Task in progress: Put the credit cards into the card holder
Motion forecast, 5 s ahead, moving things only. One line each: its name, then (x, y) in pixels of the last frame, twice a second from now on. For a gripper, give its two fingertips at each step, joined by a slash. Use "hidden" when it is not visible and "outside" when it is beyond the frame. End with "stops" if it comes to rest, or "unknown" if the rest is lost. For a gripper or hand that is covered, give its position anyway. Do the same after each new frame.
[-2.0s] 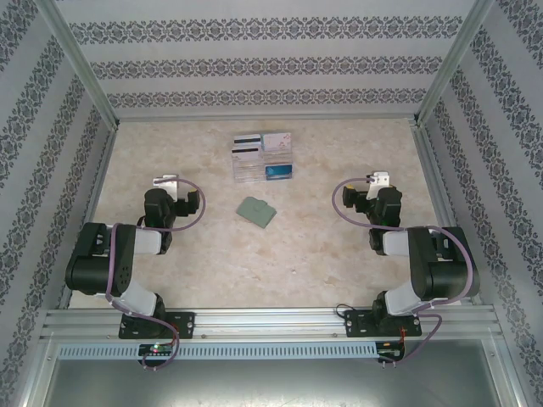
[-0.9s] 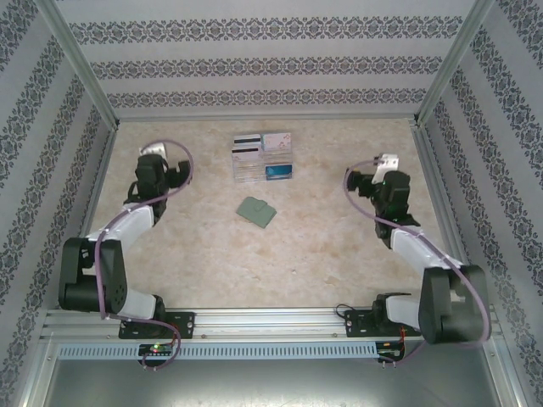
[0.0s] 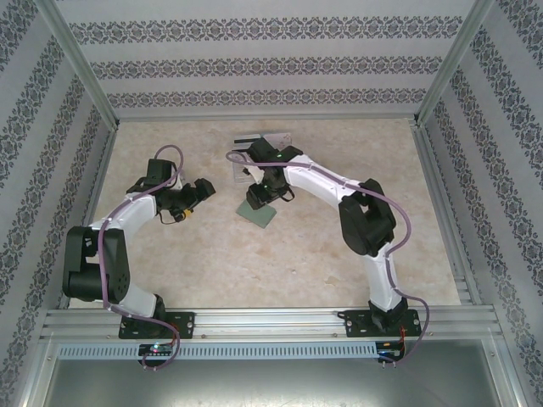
green card holder wallet: (256, 212) (256, 212) (256, 211) (254, 212) (252, 216) (251, 219) (259, 219) (249, 220) (274, 215) (272, 200) (275, 202)
robot's left gripper: (194, 210)/(213, 194) (194, 210)/(214, 195) (196, 208)/(215, 193) (197, 207)/(215, 192) (199, 208)/(217, 193) (225, 212)/(240, 202) (229, 197)/(244, 187) (236, 200)/(248, 189) (234, 199)/(246, 189) (243, 201)/(256, 191) (244, 207)/(256, 197)
robot's right gripper: (255, 205)/(268, 198) (256, 214)/(268, 206) (255, 210)/(266, 202) (253, 206)/(264, 199) (257, 206)/(261, 204) (260, 210)/(260, 210) (268, 209)/(269, 209) (271, 209)/(271, 209) (301, 218)/(302, 218) (281, 194)/(281, 194) (283, 202)/(284, 202)

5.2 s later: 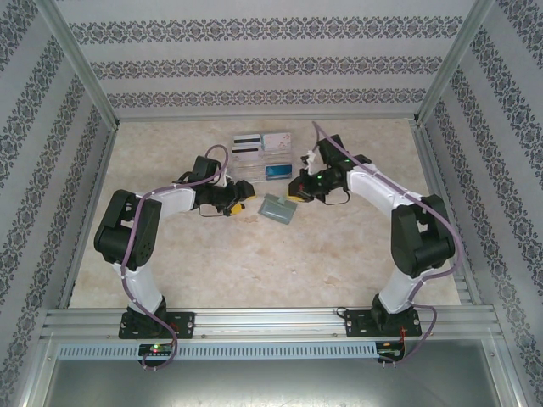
green card holder wallet: (278, 209) (272, 215) (261, 210) (265, 211) (268, 211) (270, 210) (271, 211) (268, 215) (269, 219) (272, 222) (271, 224)
robot's left gripper: (245, 206)/(256, 196) (247, 204)/(257, 195) (242, 204)/(252, 194) (240, 211)/(250, 203) (244, 213)/(252, 205) (254, 208)/(256, 207) (255, 193)/(255, 192) (250, 202)/(250, 202) (251, 209)/(251, 209) (250, 218)/(251, 218) (249, 223)/(249, 222)
robot's right gripper: (288, 196)/(288, 196) (268, 199)/(269, 199) (294, 214)/(295, 214) (300, 211)/(300, 211) (303, 216)/(303, 217) (303, 219)/(304, 219) (302, 217)/(307, 221) (294, 178)/(300, 181) (268, 206)/(272, 208) (278, 216)/(282, 218) (279, 216)/(283, 218)

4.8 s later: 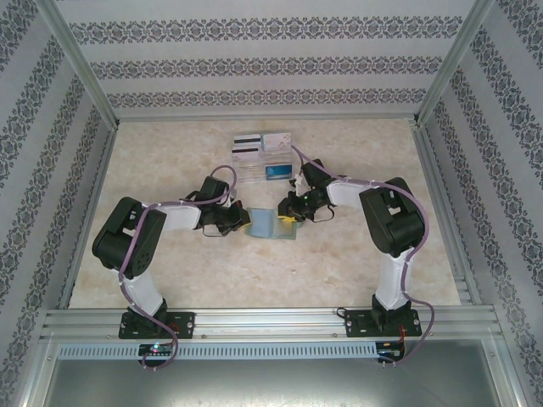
green card holder wallet: (271, 224) (271, 224) (270, 222) (267, 223) (263, 231) (260, 238) (249, 245) (242, 238) (240, 236) (239, 234) (244, 242)
robot's left gripper: (250, 223)/(250, 223) (240, 224)/(247, 220) (239, 202)/(248, 198) (263, 220)/(267, 218) (280, 223)/(285, 221) (275, 228)/(280, 227) (260, 225)/(265, 224) (247, 221)/(252, 220) (232, 224)/(234, 223) (217, 254)/(218, 253) (224, 246)/(224, 246)
robot's right gripper: (279, 216)/(283, 218) (277, 214)/(282, 216) (273, 198)/(278, 200) (274, 195)/(279, 197) (282, 198)/(287, 200) (283, 230)/(287, 231) (273, 239)/(277, 240) (269, 223)/(273, 224) (269, 202)/(275, 203) (241, 213)/(248, 213) (246, 231)/(252, 231)

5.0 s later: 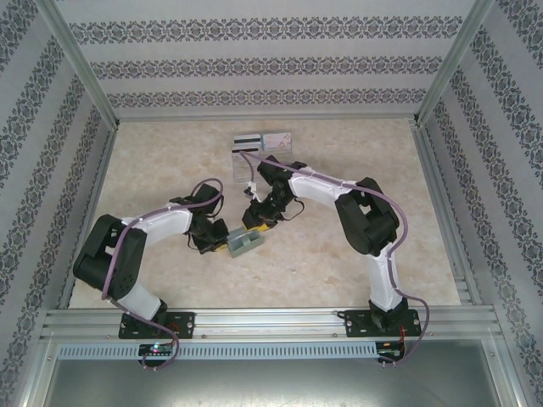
green card holder wallet: (244, 242) (255, 242) (252, 247) (252, 246) (271, 220) stops
robot's left gripper: (224, 246)/(225, 246) (249, 217)/(250, 217) (251, 197)/(251, 197) (226, 187)/(227, 187) (243, 210)/(244, 209) (271, 203)/(272, 203) (260, 225)/(261, 225) (256, 231)/(257, 231) (254, 223)/(254, 223) stops
robot's right gripper: (246, 231)/(252, 232) (250, 242)/(256, 243) (248, 249)/(256, 248) (254, 250)/(261, 247) (274, 223)/(282, 223) (275, 223)/(282, 223) (274, 223)/(281, 223) (271, 221)/(279, 221) (292, 135)/(307, 136) (287, 137)/(301, 130) (280, 143)/(295, 131)

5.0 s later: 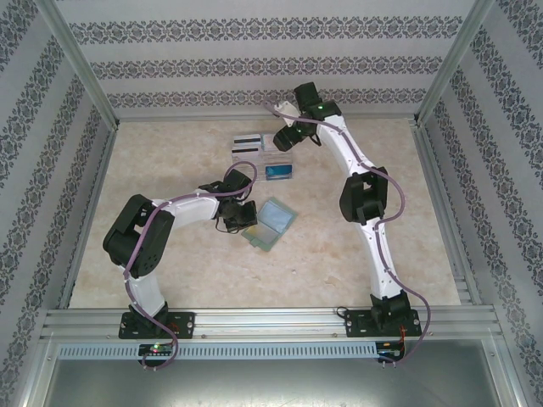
clear acrylic stand with credit cards: (262, 158) (263, 154) (263, 153) (262, 153) (260, 147) (259, 142) stops
robot's right gripper: (280, 143)/(295, 131) (281, 140)/(295, 128) (279, 138)/(292, 128) (283, 134)/(289, 129) (287, 130)/(289, 128) (288, 129)/(290, 128) (288, 129)/(291, 128) (289, 130)/(290, 129) (288, 130)/(288, 130) (290, 118)/(291, 118) (283, 129)/(300, 122)

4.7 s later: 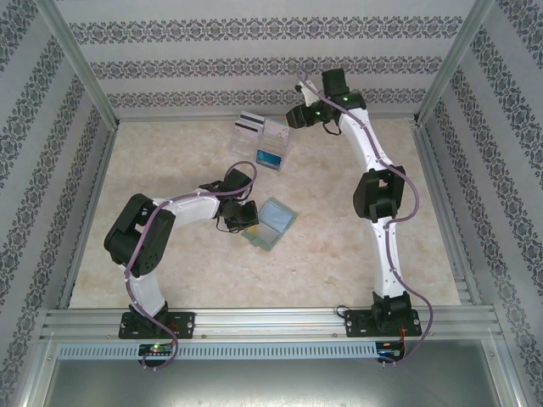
robot's right gripper: (288, 120)/(297, 116) (280, 135)/(297, 126) (280, 132)/(296, 124) (282, 130)/(294, 124) (283, 125)/(294, 119) (281, 124)/(295, 118) (281, 128)/(295, 121) (279, 133)/(293, 126) (282, 130)/(294, 125) (282, 128)/(294, 123) (283, 123)/(295, 117)

